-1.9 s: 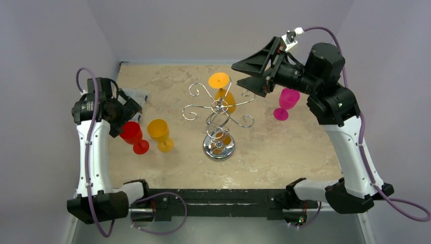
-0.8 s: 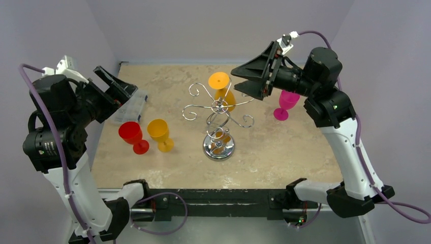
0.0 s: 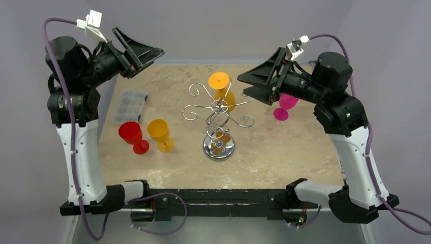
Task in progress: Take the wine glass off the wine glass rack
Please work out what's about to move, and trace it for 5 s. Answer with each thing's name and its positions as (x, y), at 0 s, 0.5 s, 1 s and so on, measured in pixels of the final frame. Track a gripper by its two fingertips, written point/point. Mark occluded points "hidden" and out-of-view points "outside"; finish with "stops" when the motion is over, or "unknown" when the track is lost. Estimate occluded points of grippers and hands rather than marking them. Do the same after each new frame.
robot's left gripper: (153, 60)/(162, 51) (169, 47)/(175, 37) (188, 55)/(193, 44) (198, 69)/(202, 58) (204, 76)/(208, 67) (208, 79)/(211, 72) (213, 85)/(216, 78) (213, 83)/(216, 77) (213, 81)/(215, 77) (213, 77)/(215, 74) (212, 76)/(214, 72)
robot's right gripper: (239, 76)/(244, 90) (247, 77)/(255, 91) (249, 77)/(260, 92) (250, 83)/(261, 97) (249, 82)/(258, 94) (246, 81)/(254, 93) stops

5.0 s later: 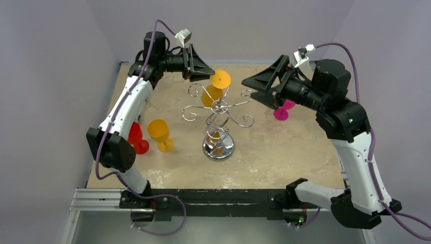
orange wine glass: (216, 89) (217, 90) (218, 92) (219, 92) (219, 92) (220, 90) (222, 86) (226, 86) (225, 90) (223, 92) (221, 95)
robot's left gripper: (212, 76)/(214, 73) (215, 80)/(217, 76) (217, 80)/(218, 77) (217, 80)/(217, 79) (217, 80)/(217, 79) (216, 75)/(216, 74) (217, 73)/(217, 72) (222, 72)/(222, 72) (221, 76)/(221, 75) (219, 79)/(219, 78) (218, 80)/(218, 79)

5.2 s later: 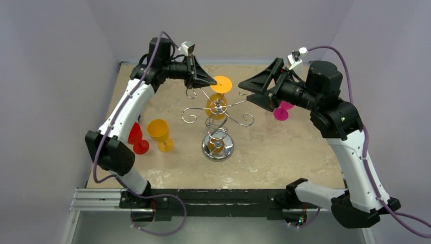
orange wine glass: (218, 97) (208, 90) (204, 72) (200, 56) (199, 46) (197, 40) (195, 43) (201, 43) (206, 44) (212, 44) (218, 45)
robot's left gripper: (216, 83)/(216, 83) (205, 77)/(205, 76) (201, 59)/(201, 59) (192, 45)/(192, 45) (186, 35)/(186, 35) (173, 32)/(173, 32) (167, 37)/(167, 37) (170, 37)/(169, 37) (171, 37)/(170, 37) (171, 37)/(170, 37) (175, 39)/(170, 37)
robot's right gripper: (240, 84)/(247, 96) (240, 85)/(247, 97) (242, 84)/(248, 97) (242, 84)/(248, 97) (240, 72)/(242, 85) (245, 47)/(238, 57) (241, 42)/(231, 50) (244, 41)/(232, 46) (240, 41)/(232, 44) (239, 42)/(235, 44) (240, 43)/(239, 43)

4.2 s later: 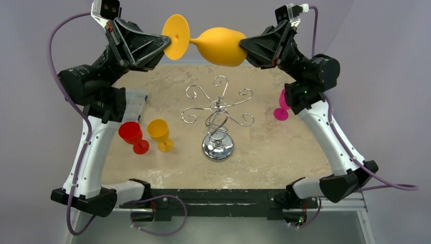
orange wine glass: (208, 44) (215, 45) (221, 46) (238, 48) (288, 52) (299, 63) (284, 90) (279, 112) (270, 129) (266, 133) (262, 133)
robot's left gripper: (171, 37)/(170, 37) (172, 37)/(172, 37) (185, 42)/(164, 32) (173, 57)/(156, 44) (171, 67)/(165, 56) (166, 73)/(168, 64) (165, 74)/(169, 64) (165, 69)/(170, 60) (164, 71)/(170, 61) (162, 74)/(169, 65) (161, 75)/(168, 66)
robot's right gripper: (239, 42)/(234, 44) (239, 43)/(237, 43) (240, 46)/(239, 47) (256, 46)/(256, 46) (294, 47)/(295, 48) (302, 58)/(303, 59) (280, 82)/(281, 83) (270, 107)/(272, 107) (262, 123)/(263, 123) (258, 127)/(260, 127) (255, 129)/(261, 129)

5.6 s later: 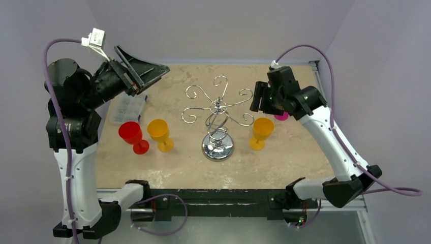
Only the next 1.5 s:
robot's left gripper: (160, 76)/(167, 67) (141, 81)/(157, 76) (129, 100)/(150, 95) (127, 100)/(149, 96)
robot's right gripper: (252, 108)/(267, 110) (270, 103)/(293, 106) (282, 104)/(307, 109) (279, 105)/(304, 109)

